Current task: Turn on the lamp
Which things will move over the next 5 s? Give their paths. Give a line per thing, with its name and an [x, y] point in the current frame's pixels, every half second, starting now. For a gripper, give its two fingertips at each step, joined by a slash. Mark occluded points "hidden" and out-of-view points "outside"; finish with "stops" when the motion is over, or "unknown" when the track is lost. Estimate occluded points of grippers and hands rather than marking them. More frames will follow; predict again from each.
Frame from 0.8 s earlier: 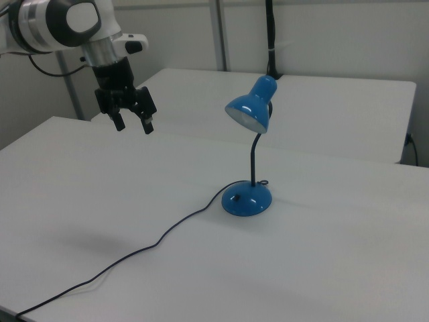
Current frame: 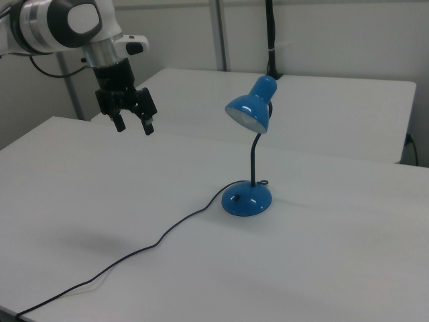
gripper: [150, 133]/[125, 131] [144, 137]/[134, 137] [139, 137]/[139, 137] [154, 143]/[154, 143] [195, 162]/[194, 162] [219, 176]/[219, 176] [234, 186]/[234, 186] [239, 194]/[239, 194] [240, 195]/[240, 195] [243, 195]/[243, 195] [222, 191]/[222, 190]

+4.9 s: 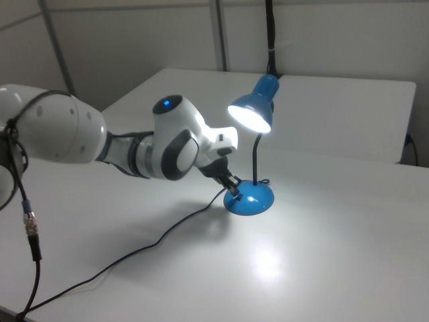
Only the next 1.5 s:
gripper: [237, 193]/[237, 193] [176, 178]/[175, 178] [140, 158]/[136, 157] [145, 132]/[126, 129]

